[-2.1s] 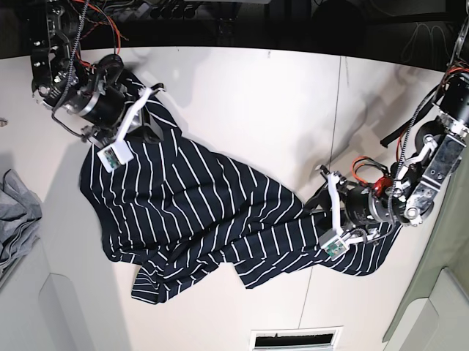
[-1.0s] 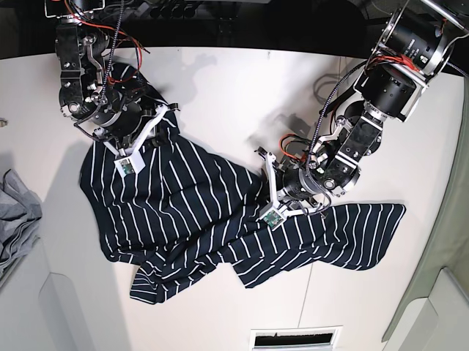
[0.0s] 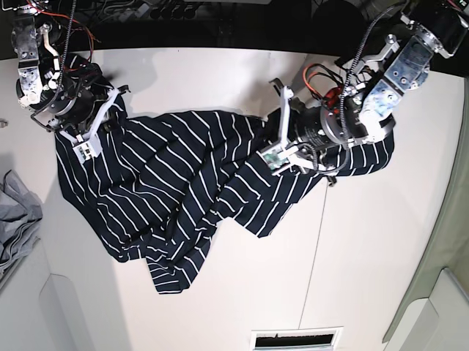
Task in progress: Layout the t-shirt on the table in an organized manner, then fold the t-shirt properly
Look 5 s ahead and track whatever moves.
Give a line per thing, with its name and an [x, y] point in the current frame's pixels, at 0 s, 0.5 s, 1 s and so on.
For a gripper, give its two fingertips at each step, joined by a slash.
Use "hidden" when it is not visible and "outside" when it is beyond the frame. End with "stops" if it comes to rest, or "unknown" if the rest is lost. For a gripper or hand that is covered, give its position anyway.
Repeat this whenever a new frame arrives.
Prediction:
navy striped t-shirt: [202, 173] [204, 173] [205, 174] [194, 176] [188, 185] [191, 199] [191, 199] [191, 199] [191, 195] [192, 191] [192, 186]
robot's left gripper: [264, 152]/[254, 134] [342, 113]/[332, 97] [341, 109]/[329, 96] [362, 128]/[361, 127] [351, 272]/[351, 270] [357, 279]/[335, 270] [365, 197]/[346, 193] [333, 192]/[314, 190] [357, 220]/[355, 218] [326, 244]/[324, 242] [354, 215]/[342, 210]
robot's right gripper: [116, 127]/[114, 127] [116, 128]/[114, 129] [116, 129]/[115, 129] [116, 128]/[115, 129] [117, 129]/[115, 130] [125, 128]/[123, 129] [130, 128]/[123, 131] stops

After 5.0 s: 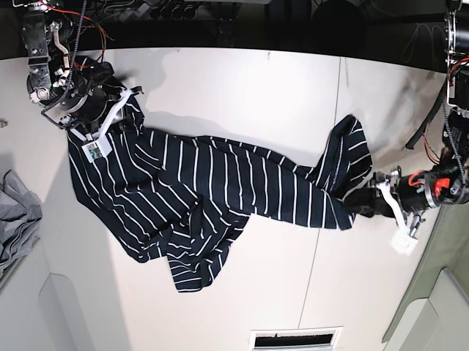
navy striped t-shirt: [192, 186] [192, 186] [189, 188] [188, 190] [195, 194] [195, 194] [198, 193] [209, 188] [224, 176] [226, 168] [226, 168]
robot's left gripper: [354, 215]/[342, 210] [358, 169]/[344, 160] [336, 152]/[319, 139] [393, 231]/[392, 231] [377, 231]/[357, 219] [352, 214]/[330, 200] [331, 195]/[326, 192] [347, 176]/[347, 175] [373, 97]/[373, 96] [374, 90]/[374, 88] [371, 89]/[370, 87]
robot's right gripper: [133, 129]/[126, 131] [133, 129]/[126, 131] [133, 129]/[126, 131] [133, 129]/[126, 131] [134, 129]/[127, 131] [135, 127]/[128, 130] [135, 128]/[128, 130] [135, 128]/[128, 131] [132, 128]/[113, 135] [69, 158]/[49, 160] [69, 106]/[51, 108]

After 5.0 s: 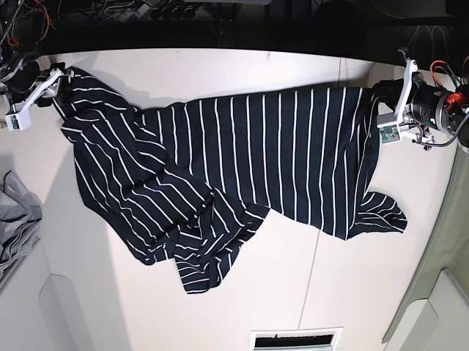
navy striped t-shirt: [226, 168] [226, 165] [216, 174] [205, 184] [212, 175] [218, 165] [218, 165] [220, 180] [207, 181] stops
robot's left gripper: [371, 89]/[370, 87] [362, 81]/[361, 80] [386, 127]/[386, 126] [405, 170]/[404, 168] [389, 153]/[388, 152] [386, 154]/[386, 153] [387, 154]/[386, 153] [426, 199]/[425, 197] [428, 213]/[427, 212] [394, 185]/[393, 184] [390, 183]/[389, 182]
robot's right gripper: [69, 106]/[51, 108] [87, 101]/[78, 101] [67, 156]/[66, 156] [49, 163]/[48, 163] [69, 145]/[47, 147] [69, 124]/[51, 120] [73, 146]/[72, 146] [64, 159]/[63, 160] [50, 187]/[50, 187] [76, 209]/[59, 208] [77, 130]/[62, 128]

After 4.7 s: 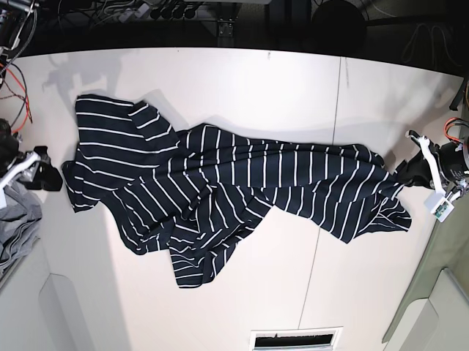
navy striped t-shirt: [207, 181] [208, 181] [215, 167] [228, 147] [233, 143] [235, 142] [238, 141] [236, 140] [234, 139] stops
robot's left gripper: [394, 183]/[393, 182] [390, 181]/[389, 180] [403, 147]/[402, 146] [402, 81]/[398, 78] [454, 154]/[442, 145] [421, 192]/[404, 180] [382, 197]/[362, 190] [405, 190]/[404, 189] [393, 170]/[388, 168] [403, 200]/[390, 195] [380, 196]/[380, 195]
robot's right gripper: [58, 195]/[43, 193] [94, 121]/[80, 121] [85, 106]/[84, 106] [71, 84]/[60, 86] [46, 175]/[33, 174] [103, 209]/[103, 209] [152, 180]/[152, 180] [122, 177]/[122, 177] [104, 179]/[104, 179] [140, 229]/[122, 232] [147, 221]/[145, 221]

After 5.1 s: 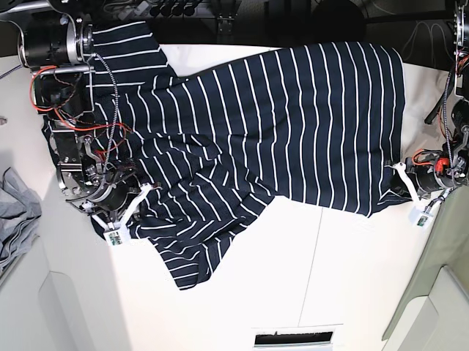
navy striped t-shirt: [231, 137] [209, 140] [211, 140] [214, 144] [218, 162] [219, 160] [220, 158] [222, 156] [224, 155] [220, 137] [214, 135]
robot's left gripper: [388, 195]/[388, 194] [401, 198]/[394, 194] [386, 205]/[370, 200] [366, 219]/[365, 218] [364, 293]/[363, 293] [368, 263]/[348, 260] [346, 219]/[335, 218] [401, 234]/[400, 234] [376, 190]/[375, 190] [361, 133]/[360, 132] [387, 222]/[375, 213]
robot's right gripper: [141, 225]/[139, 225] [87, 227]/[86, 227] [101, 218]/[99, 218] [114, 209]/[113, 209] [113, 207]/[112, 207] [114, 205]/[112, 205] [115, 203]/[113, 203] [115, 202]/[114, 202] [114, 197]/[113, 197] [99, 161]/[97, 162] [91, 155]/[90, 155]

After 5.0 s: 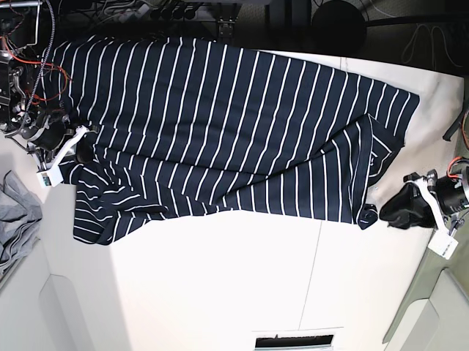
navy striped t-shirt: [214, 135] [214, 135] [224, 144] [228, 149] [221, 148] [222, 148] [227, 144] [231, 143] [229, 147] [225, 148] [218, 151]
robot's left gripper: [387, 222]/[375, 213] [371, 217]/[356, 215] [353, 240]/[352, 240] [377, 307]/[361, 307] [368, 244]/[356, 243] [360, 190]/[349, 188] [371, 167]/[360, 165] [383, 162]/[372, 160] [387, 195]/[376, 194] [376, 152]/[368, 149] [337, 140]/[327, 135]
robot's right gripper: [91, 155]/[90, 155] [92, 156]/[90, 156] [91, 156]/[90, 156] [92, 156]/[90, 156] [65, 193]/[64, 193] [90, 215]/[73, 212] [96, 230]/[90, 229] [117, 206]/[117, 206] [109, 240]/[109, 240] [110, 151]/[110, 151] [102, 139]/[102, 139]

